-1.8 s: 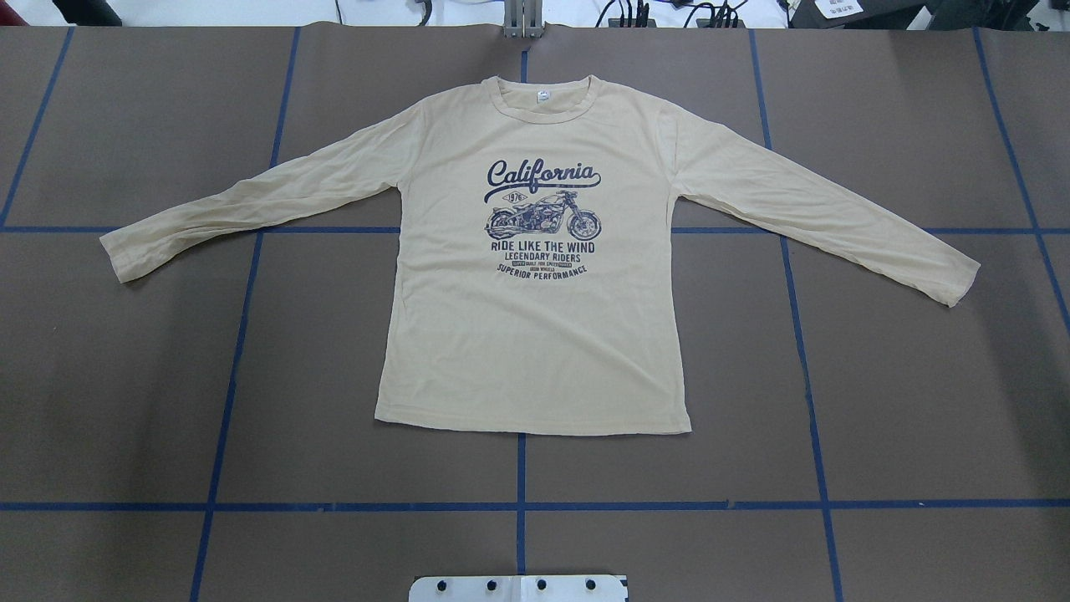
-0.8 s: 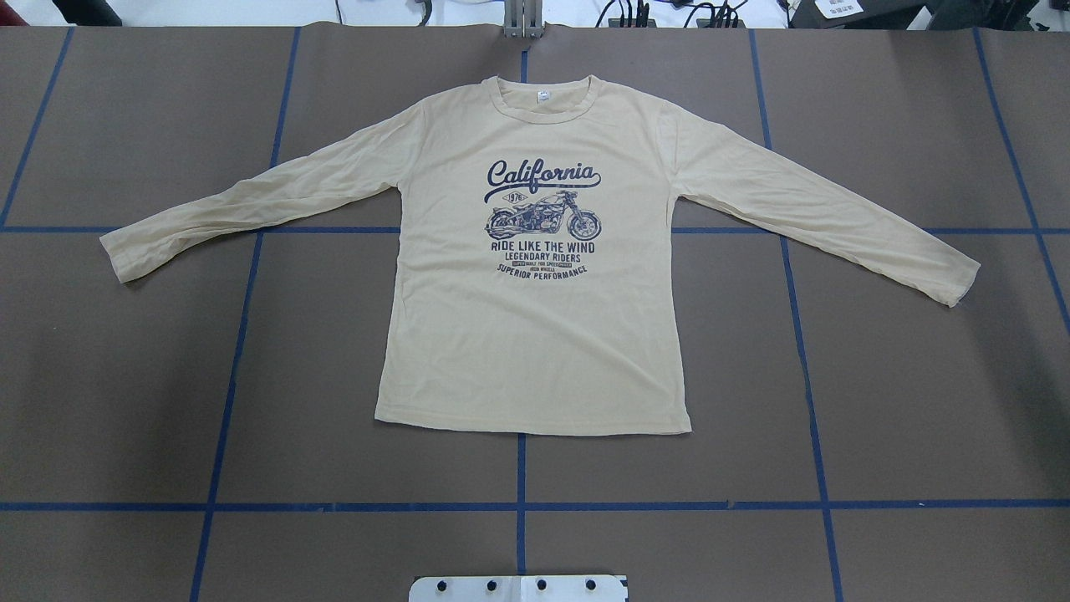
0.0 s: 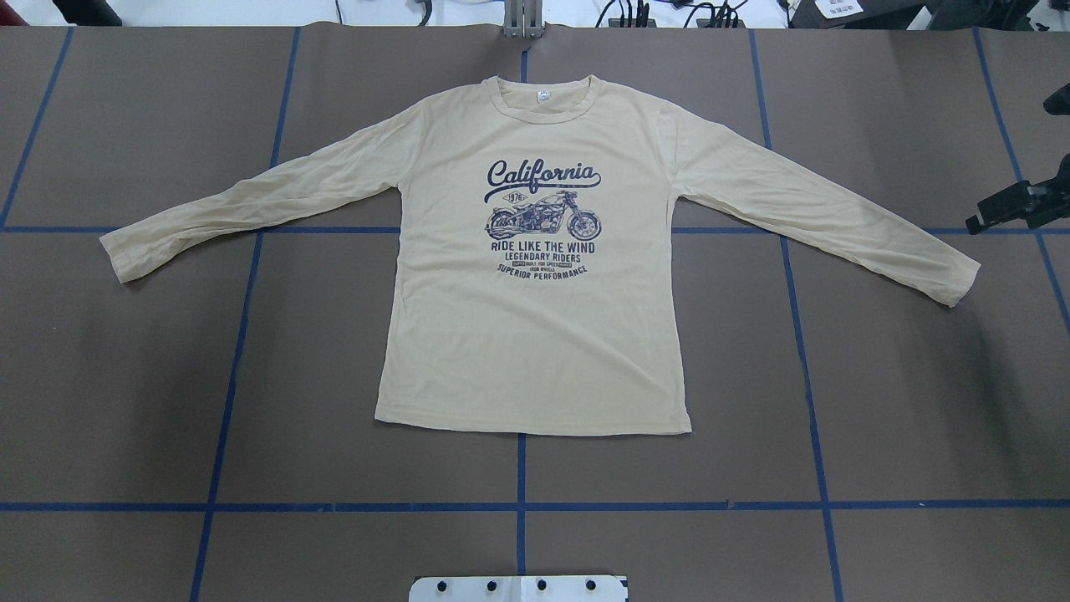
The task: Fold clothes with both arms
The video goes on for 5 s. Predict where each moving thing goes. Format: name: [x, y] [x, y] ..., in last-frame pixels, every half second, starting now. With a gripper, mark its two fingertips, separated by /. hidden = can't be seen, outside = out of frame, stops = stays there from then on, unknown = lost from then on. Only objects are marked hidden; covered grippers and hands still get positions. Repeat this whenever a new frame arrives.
cream long-sleeve printed shirt: [535, 249] [535, 249] [535, 249] [535, 249] [535, 249] [535, 249] [535, 249] [531, 248] [524, 246] [514, 246] [506, 246]
robot's right gripper: [971, 228]/[1026, 223] [937, 261]/[987, 250] [931, 275]/[980, 264] [936, 281]/[982, 271] [940, 284]/[979, 275] [948, 284]/[969, 280] [957, 278]/[958, 278] [918, 234]/[920, 234] [816, 131]/[817, 132] [703, 65]/[705, 65] [610, 29]/[612, 30]

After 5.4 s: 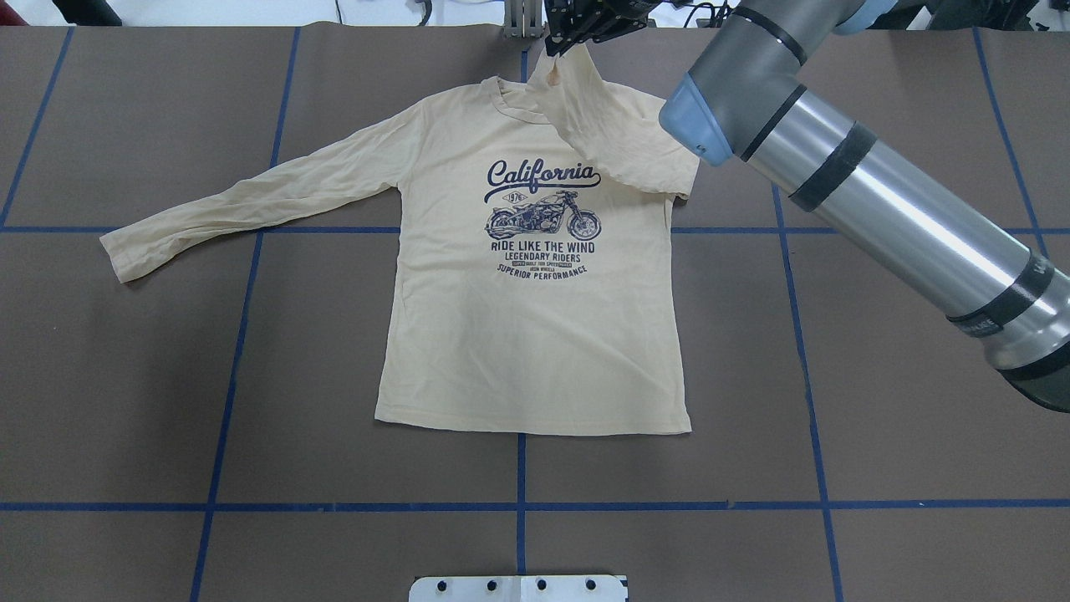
robot's left gripper: outside outside outside outside outside outside outside outside/[51, 84] [65, 168]/[129, 162] [77, 245]/[139, 237] [86, 263]/[148, 255]
robot's right gripper: [548, 51]/[550, 51] [500, 92]/[502, 92] [476, 143]/[478, 143] [463, 164]/[465, 164] [459, 141]/[461, 140] [443, 121]/[466, 119] [418, 111]/[480, 108] [449, 97]/[513, 99] [543, 117]/[610, 120] [677, 138]/[750, 136] [716, 144]/[791, 141]

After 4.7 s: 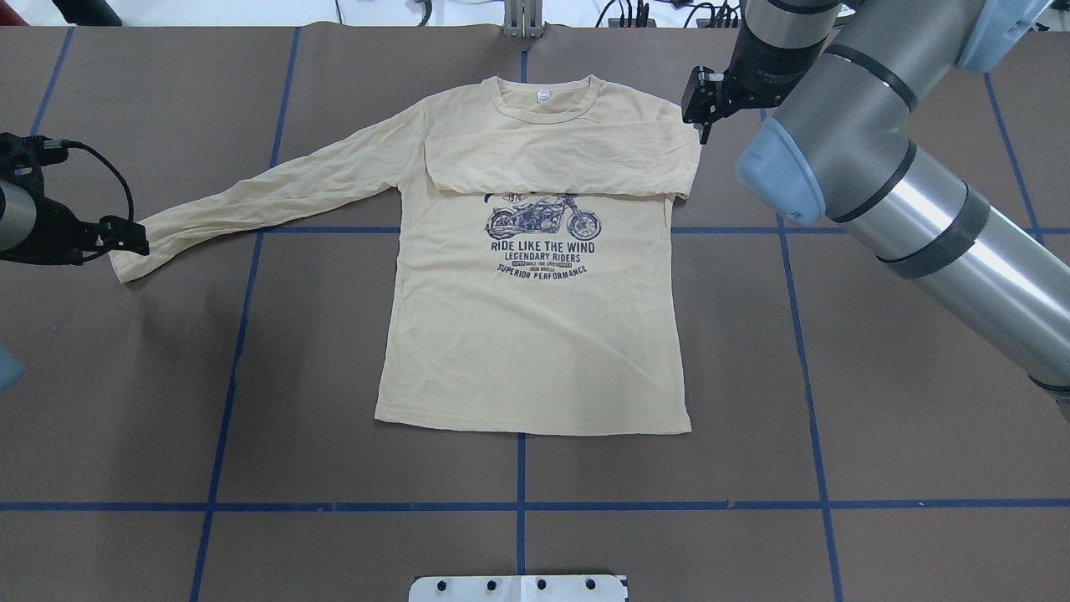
robot's left gripper: [83, 258]/[145, 249] [84, 265]/[146, 257] [84, 266]/[144, 258] [86, 260]/[143, 254] [88, 259]/[138, 256] [86, 256]/[135, 254] [83, 249]/[131, 253] [86, 244]/[134, 250] [81, 236]/[128, 243] stops

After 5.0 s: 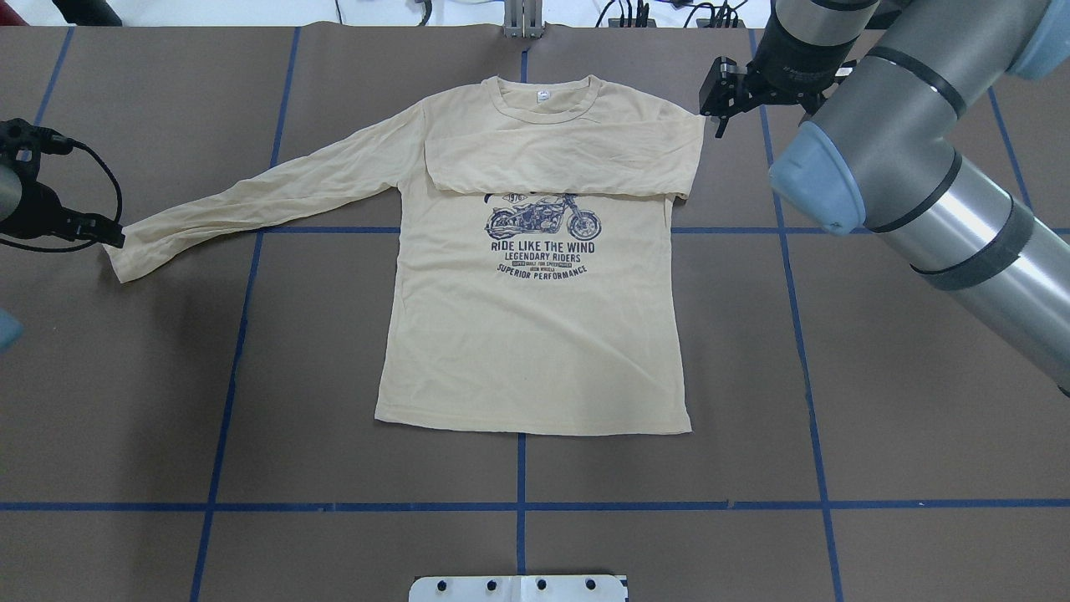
robot's left gripper: [76, 236]/[121, 243] [82, 235]/[127, 242] [84, 235]/[129, 242] [84, 235]/[129, 242] [84, 236]/[129, 242] [87, 235]/[132, 242] [94, 237]/[131, 243] [96, 237]/[133, 242] [99, 239]/[136, 245] [105, 242]/[137, 247] [128, 250]/[131, 250]
robot's right gripper: [720, 133]/[797, 135] [723, 130]/[800, 132] [726, 127]/[803, 129] [726, 127]/[803, 129] [727, 126]/[805, 128] [731, 121]/[809, 124] [734, 119]/[812, 121] stops

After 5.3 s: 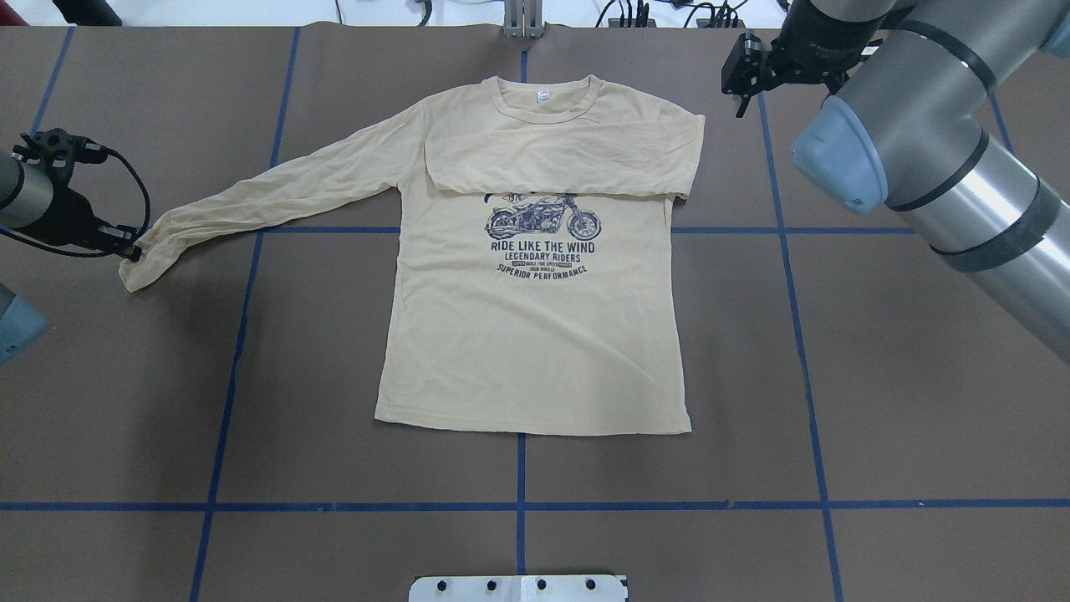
cream long-sleeve printed shirt: [505, 251] [509, 251] [516, 251] [525, 252] [533, 255] stops
robot's left gripper: [137, 255]/[138, 255] [167, 235]/[168, 235] [231, 152]/[233, 152] [345, 82]/[347, 81] [480, 76]/[481, 75] [509, 87]/[511, 86] [556, 143]/[558, 143] [609, 189]/[611, 189] [624, 188]/[637, 186] [599, 181]/[653, 172] [512, 185]/[563, 174]
robot's right gripper: [741, 113]/[819, 116] [746, 115]/[825, 118] [760, 123]/[839, 126] [771, 120]/[850, 126] [780, 128]/[858, 134] [786, 135]/[864, 141] [789, 137]/[866, 143] [792, 141]/[869, 146] [791, 141]/[868, 147] [780, 140]/[856, 146] [737, 184]/[808, 191]

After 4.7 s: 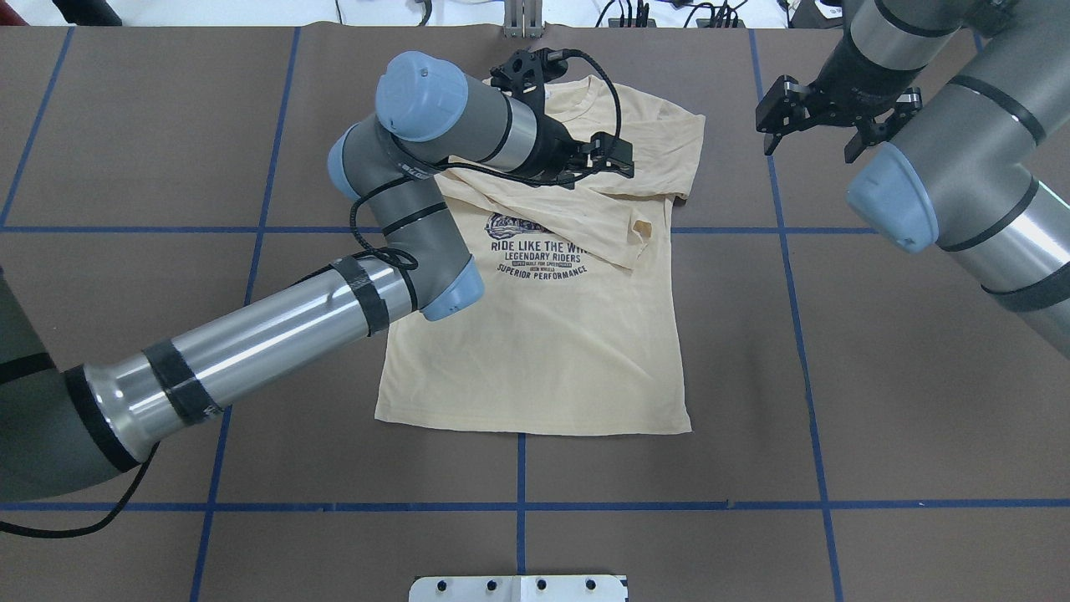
robot's left gripper: [573, 182]/[627, 172] [458, 189]/[507, 176] [357, 204]/[409, 188] [349, 212]/[403, 196] [348, 213]/[403, 197] [351, 216]/[407, 201] [354, 220]/[409, 205] [353, 222]/[409, 207] [344, 263]/[401, 250] [364, 376]/[423, 367] [354, 409]/[410, 401]
robot's right gripper: [767, 151]/[841, 158] [711, 220]/[781, 228] [672, 316]/[738, 321] [650, 391]/[712, 389] [643, 418]/[701, 415] [647, 424]/[700, 422] [664, 427]/[686, 426] [669, 423]/[671, 423] [667, 411]/[669, 411] [667, 395]/[669, 395] [669, 384]/[671, 384]

